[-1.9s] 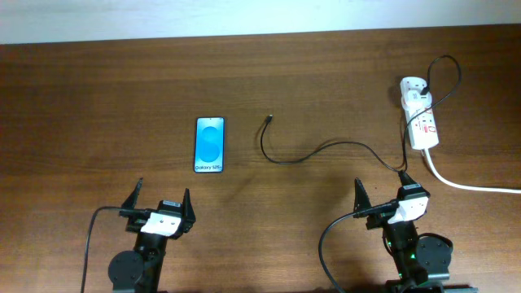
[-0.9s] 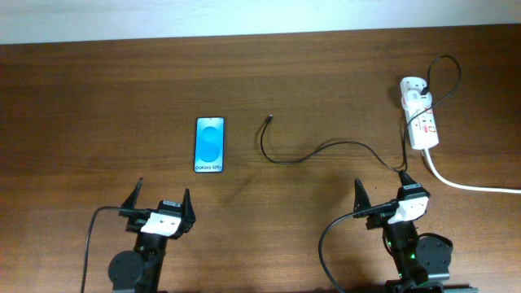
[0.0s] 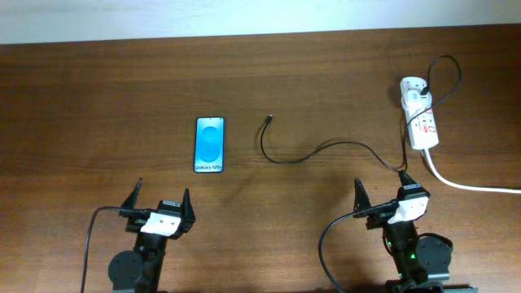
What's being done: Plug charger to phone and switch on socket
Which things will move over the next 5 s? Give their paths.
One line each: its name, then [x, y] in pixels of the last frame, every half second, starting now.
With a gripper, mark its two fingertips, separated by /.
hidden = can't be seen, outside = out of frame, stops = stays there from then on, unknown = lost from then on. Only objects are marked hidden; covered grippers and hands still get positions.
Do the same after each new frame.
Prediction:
robot's left gripper: [141, 181]/[185, 190] [139, 179]/[183, 187] [144, 178]/[189, 187] [137, 173]/[185, 182] [136, 133]/[183, 145] [172, 80]/[208, 93] [177, 92]/[212, 100] [169, 103]/[209, 102] [195, 134]/[230, 133] [192, 145]/[226, 144] [195, 146]/[224, 145]

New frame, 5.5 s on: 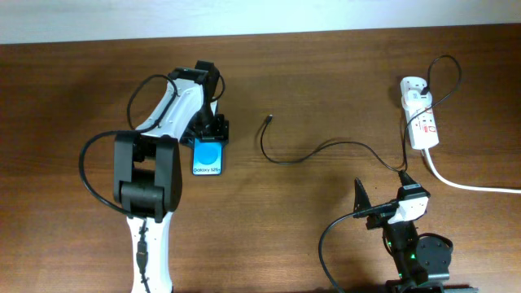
blue-screen smartphone: [208, 147] [214, 134] [219, 124] [223, 113] [224, 100] [224, 95] [224, 97] [215, 100] [221, 107] [237, 109] [272, 121]
robot's left gripper: [196, 148]/[222, 147] [196, 126]/[223, 124] [201, 118]/[228, 107] [230, 125]/[251, 102] [222, 110]/[233, 80] [221, 107]/[230, 75] [220, 107]/[230, 76] [217, 110]/[227, 79] [213, 119]/[231, 95] [216, 116]/[233, 92] [266, 130]/[287, 107]
robot's right gripper: [358, 179]/[399, 171] [358, 179]/[399, 171] [358, 179]/[399, 171] [358, 179]/[399, 171] [358, 179]/[399, 171] [358, 179]/[399, 171] [358, 179]/[399, 171] [356, 179]/[397, 170] [330, 176]/[356, 160] [292, 136]/[309, 143] [289, 128]/[303, 137]

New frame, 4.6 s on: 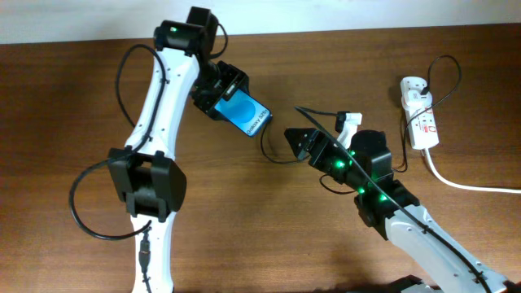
blue-screen smartphone: [240, 109] [280, 124] [287, 127] [295, 122] [310, 105] [303, 74] [293, 53] [293, 46] [214, 30] [177, 38] [178, 43]
robot's left gripper: [225, 117]/[243, 94] [269, 131]/[289, 107] [275, 133]/[296, 110] [275, 132]/[296, 109] [268, 91]/[299, 71] [268, 65]/[283, 50] [291, 54]/[298, 42] [295, 35]/[295, 35] [215, 22]/[215, 22] [176, 31]/[176, 30] [177, 35]/[177, 35]
robot's right gripper: [288, 132]/[306, 142] [289, 127]/[301, 134] [288, 124]/[294, 128] [290, 126]/[290, 126] [329, 107]/[329, 108] [330, 85]/[330, 85] [292, 60]/[292, 61] [293, 54]/[292, 54] [259, 94]/[278, 116] [261, 123]/[274, 127] [263, 123]/[270, 126]

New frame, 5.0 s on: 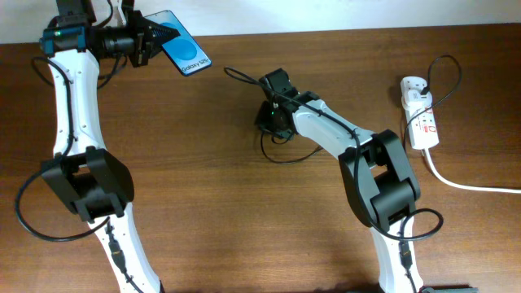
blue-screen smartphone: [178, 43] [192, 51] [244, 58] [253, 62] [259, 65] [265, 68] [269, 70] [269, 68] [269, 70] [236, 77] [231, 98]
black charging cable: [367, 146] [370, 144] [373, 151] [365, 148] [365, 147] [365, 146] [365, 146] [365, 146] [365, 146] [351, 147] [344, 155]
robot's left gripper: [177, 35]/[177, 35] [191, 42]/[191, 42] [249, 48]/[249, 48] [258, 51]/[258, 51] [269, 56]/[269, 55] [269, 58]/[269, 58] [275, 60]/[275, 60] [274, 59]/[274, 59] [274, 60]/[274, 60] [239, 68]/[239, 68] [236, 91]/[236, 91]
robot's right gripper: [263, 123]/[270, 126] [282, 75]/[283, 75] [290, 156]/[291, 156] [269, 133]/[269, 133] [272, 129]/[272, 129] [272, 127]/[272, 127] [272, 127]/[272, 127] [276, 123]/[276, 123] [278, 119]/[283, 118] [350, 139]/[369, 152] [371, 133]/[406, 153]

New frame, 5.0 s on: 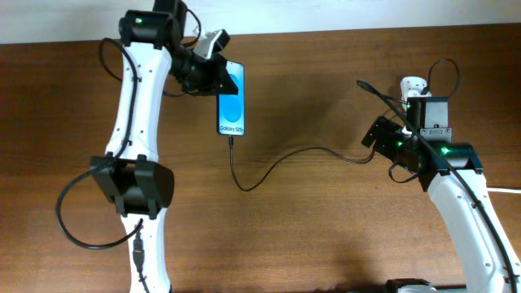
blue-screen smartphone: [231, 98] [233, 111] [235, 122] [235, 122] [231, 125] [229, 134] stops
robot's left gripper: [236, 91]/[236, 91] [242, 110]/[242, 110] [240, 116]/[240, 116] [241, 115]/[241, 115] [235, 119]/[235, 119] [228, 131]/[238, 127] [210, 124]/[228, 121] [166, 53]/[207, 54] stops
robot's right gripper: [371, 133]/[406, 153] [371, 133]/[406, 153] [371, 133]/[406, 153] [371, 133]/[406, 153] [371, 133]/[406, 153] [371, 133]/[406, 153] [371, 133]/[406, 153] [370, 134]/[405, 155] [451, 127]/[485, 156] [449, 107]/[472, 134] [429, 108]/[459, 128]

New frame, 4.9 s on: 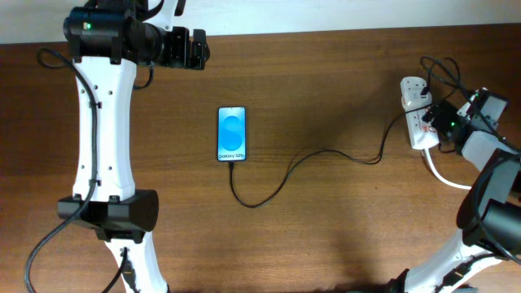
robot's left gripper: [165, 54]/[207, 55] [165, 54]/[207, 55] [165, 54]/[207, 55] [165, 54]/[207, 55] [165, 54]/[207, 55] [165, 54]/[207, 55] [165, 54]/[207, 55] [165, 54]/[207, 55] [165, 54]/[207, 55] [165, 54]/[207, 55] [136, 123]/[183, 126]
robot's right gripper: [431, 109]/[460, 129] [430, 107]/[459, 127] [428, 108]/[456, 128] [428, 109]/[456, 129] [427, 110]/[455, 130] [470, 121]/[492, 152] [414, 152]/[460, 156] [403, 154]/[450, 159] [382, 171]/[422, 177] stops

